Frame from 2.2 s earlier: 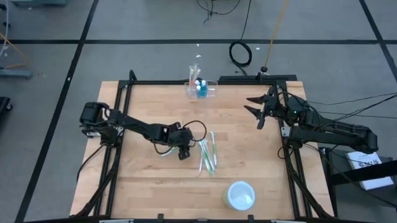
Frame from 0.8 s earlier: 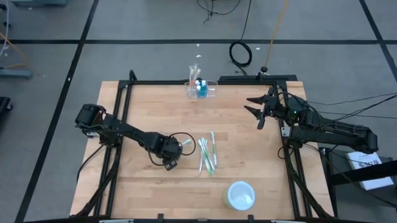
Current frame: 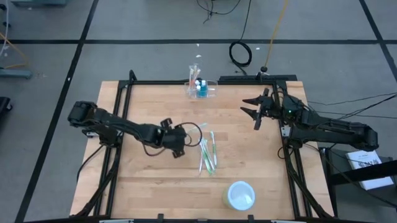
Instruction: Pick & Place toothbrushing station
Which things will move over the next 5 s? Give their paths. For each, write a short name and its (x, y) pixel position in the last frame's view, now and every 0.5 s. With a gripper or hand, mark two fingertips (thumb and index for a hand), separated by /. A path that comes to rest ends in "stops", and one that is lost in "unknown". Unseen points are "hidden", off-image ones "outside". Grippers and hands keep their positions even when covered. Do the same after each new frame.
green and white toothbrush: (191, 131) (201, 123) (210, 114) (210, 114) (210, 114) (211, 114) (212, 112) (214, 83) (217, 74) (221, 71) (215, 75)
robot's left gripper: (182, 134)/(182, 134) (205, 118)/(205, 118) (209, 116)/(209, 117) (209, 116)/(209, 117) (209, 116)/(209, 117) (209, 116)/(210, 118) (205, 105)/(208, 116) (192, 104)/(196, 117) (189, 108)/(193, 120) (187, 105)/(192, 116) (187, 105)/(192, 116)
robot's right gripper: (241, 107)/(243, 101) (231, 113)/(231, 104) (224, 110)/(224, 101) (219, 114)/(219, 104) (219, 112)/(219, 106) (219, 108)/(219, 108) (220, 103)/(220, 103) (217, 72)/(217, 72) (220, 57)/(220, 57) (223, 59)/(223, 59) (217, 63)/(217, 62)

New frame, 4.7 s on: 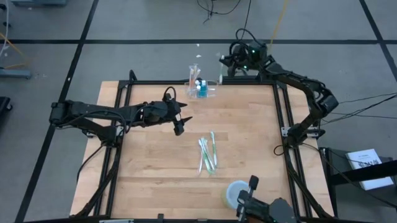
green and white toothbrush: (221, 70) (211, 79) (202, 74) (205, 76) (207, 78) (209, 79) (210, 78) (212, 78) stops
round tub with white lid: (238, 195) (238, 195) (238, 195) (238, 194) (241, 194) (245, 193) (246, 192) stops
robot's left gripper: (187, 105)/(192, 116) (187, 104)/(192, 116) (187, 106)/(192, 118) (187, 107)/(192, 119) (187, 108)/(192, 119) (187, 108)/(192, 119) (187, 108)/(191, 119) (187, 108)/(191, 119) (188, 109)/(193, 120) (196, 137)/(200, 146) (196, 154)/(199, 164)
robot's right gripper: (220, 59)/(220, 59) (210, 68)/(210, 68) (205, 66)/(205, 66) (207, 65)/(207, 65) (211, 69)/(211, 68) (216, 70)/(216, 70) (218, 70)/(218, 69) (217, 69)/(220, 67) (221, 65)/(226, 60) (228, 80)/(232, 73) (226, 81)/(231, 75)

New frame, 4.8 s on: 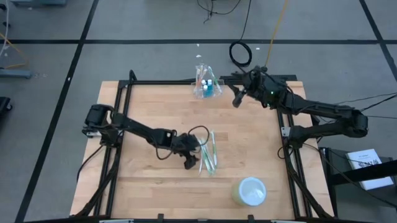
pink and white toothbrush: (202, 157) (202, 156) (202, 156) (183, 151) (176, 149) (176, 148) (176, 148) (177, 148) (177, 148) (187, 136) (200, 118)
green and white toothbrush: (206, 157) (206, 157) (206, 157) (189, 152) (188, 151) (188, 151) (188, 151) (188, 151) (189, 151) (188, 141) (187, 147)
green and white toothbrush: (208, 154) (208, 154) (208, 154) (194, 151) (194, 151) (194, 151) (194, 151) (193, 150) (193, 149) (199, 153) (205, 155)
robot's left gripper: (196, 150)/(199, 160) (197, 162)/(202, 172) (185, 157)/(192, 166) (157, 145)/(165, 152) (168, 131)/(177, 139) (190, 134)/(195, 144) (189, 136)/(194, 146) (190, 138)/(193, 144) (191, 140)/(192, 140) (204, 125)/(204, 125) (211, 110)/(211, 110)
robot's right gripper: (227, 82)/(231, 75) (226, 83)/(230, 76) (224, 88)/(227, 81) (224, 88)/(227, 82) (224, 89)/(227, 82) (224, 90)/(227, 83) (224, 90)/(227, 83) (224, 90)/(227, 83) (224, 90)/(227, 84) (225, 91)/(228, 85) (226, 99)/(228, 92)

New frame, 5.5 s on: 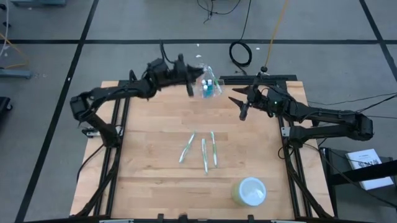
hand on the left: outside outside outside outside outside outside (192, 221)/(192, 211) (193, 218)/(194, 208) (194, 216)/(196, 204) (194, 219)/(198, 212) outside
robot's left gripper: (206, 71)/(206, 71) (202, 62)/(202, 62) (201, 63)/(201, 63) (202, 66)/(203, 68) (202, 61)/(208, 71) (194, 64)/(200, 74) (209, 71)/(214, 79) (211, 69)/(217, 77) (211, 71)/(216, 78) (213, 71)/(214, 73) (211, 68)/(211, 68)

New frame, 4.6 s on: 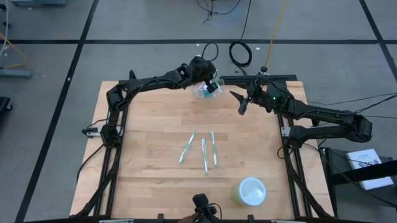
pink and white toothbrush: (205, 79) (197, 77) (192, 77) stops
green and white toothbrush: (187, 147) (187, 147) (187, 147) (187, 147) (187, 147) (187, 147) (187, 147) (187, 147) (182, 146) (180, 139) (179, 134)
robot's left gripper: (214, 71)/(214, 71) (207, 66)/(207, 66) (188, 68)/(188, 68) (191, 75)/(191, 75) (189, 74)/(191, 75) (185, 72)/(192, 78) (188, 107)/(192, 116) (185, 137)/(188, 144) (174, 158)/(177, 165) (191, 138)/(194, 146) (177, 106)/(181, 115)
robot's right gripper: (230, 91)/(234, 84) (230, 92)/(234, 86) (230, 91)/(234, 85) (230, 91)/(234, 85) (230, 91)/(234, 85) (230, 91)/(234, 85) (225, 107)/(226, 100) (223, 115)/(224, 109) (223, 116)/(224, 109) (224, 117)/(225, 111) (224, 120)/(224, 113)

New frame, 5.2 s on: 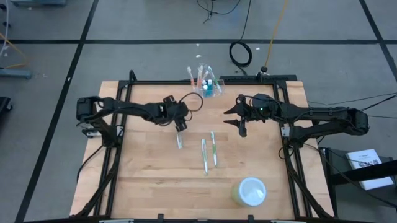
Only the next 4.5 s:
green and white toothbrush: (178, 133) (175, 136) (172, 140) (169, 142) (169, 142) (174, 138) (194, 118) (204, 115) stops
robot's left gripper: (180, 108)/(184, 115) (169, 117)/(173, 124) (155, 136)/(161, 141) (161, 140)/(168, 145) (159, 149)/(166, 154) (163, 150)/(164, 150) (194, 122)/(194, 122) (203, 118)/(203, 118) stops
robot's right gripper: (224, 121)/(224, 114) (224, 121)/(224, 114) (224, 121)/(224, 114) (224, 121)/(224, 114) (224, 121)/(224, 114) (224, 121)/(224, 114) (220, 113)/(221, 106) (216, 115)/(215, 104) (213, 111)/(213, 101) (210, 110)/(210, 103)

